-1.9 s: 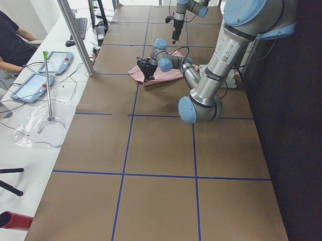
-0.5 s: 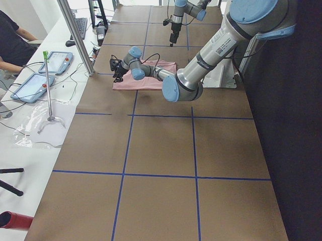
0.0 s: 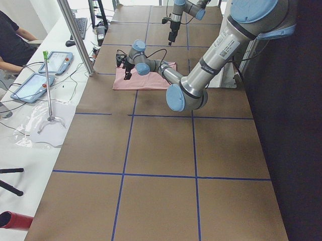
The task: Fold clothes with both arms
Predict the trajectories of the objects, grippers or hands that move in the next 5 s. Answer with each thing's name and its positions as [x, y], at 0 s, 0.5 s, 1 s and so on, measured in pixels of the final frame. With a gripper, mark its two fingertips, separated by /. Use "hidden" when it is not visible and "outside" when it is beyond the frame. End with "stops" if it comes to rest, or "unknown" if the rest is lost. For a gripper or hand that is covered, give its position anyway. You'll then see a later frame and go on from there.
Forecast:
robot's left gripper: [125, 80]/[123, 70] [146, 81]/[142, 71] [169, 87]/[162, 79] [179, 90]/[171, 83] [181, 90]/[174, 84] [180, 90]/[175, 86] [178, 87]/[177, 87] [177, 84]/[177, 84] [177, 83]/[176, 83] stops
robot's right gripper: [170, 46]/[173, 43] [170, 46]/[173, 43] [170, 46]/[173, 43] [169, 45]/[173, 43] [169, 45]/[172, 42] [169, 45]/[172, 42] [168, 45]/[172, 42] [169, 48]/[172, 44] [168, 57]/[173, 53] [169, 64]/[175, 60] [169, 67]/[175, 62]

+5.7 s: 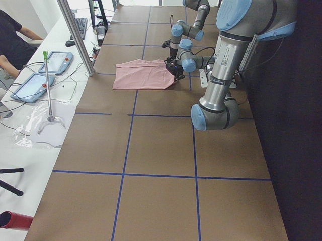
pink shirt: [144, 75] [144, 75] [144, 75] [144, 75] [148, 75] [154, 75] [157, 75] [153, 76] [148, 76] [144, 75] [139, 74]
robot's left gripper: [175, 81]/[175, 81] [174, 81]/[174, 81] [174, 81]/[174, 81] [174, 81]/[174, 81] [176, 79]/[176, 78] [187, 78]/[186, 78] [189, 76]/[189, 76] [174, 74]/[174, 74] [159, 77]/[159, 77] [130, 82]/[130, 82] [120, 90]/[116, 83]
robot's right gripper: [170, 67]/[176, 63] [170, 67]/[175, 64] [171, 66]/[172, 65] [171, 66]/[171, 66] [172, 64]/[172, 64] [181, 61]/[181, 60] [181, 60]/[181, 59] [169, 58]/[169, 58] [156, 62]/[156, 62] [134, 63]/[134, 63] [122, 60]/[127, 57]

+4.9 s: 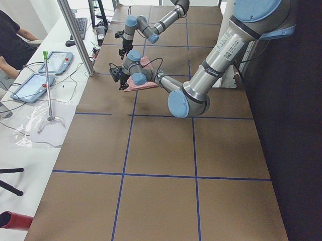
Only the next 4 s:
robot's left gripper: [120, 90]/[117, 83] [118, 91]/[114, 80] [114, 98]/[114, 86] [112, 121]/[119, 109] [122, 146]/[130, 131] [125, 169]/[131, 152] [129, 172]/[134, 155] [134, 175]/[140, 158] [134, 175]/[140, 158]
robot's right gripper: [123, 60]/[127, 58] [116, 51]/[123, 48] [121, 26]/[124, 21] [139, 7]/[139, 2] [152, 3]/[152, 0] [153, 3]/[153, 0] [155, 4]/[155, 1] stops

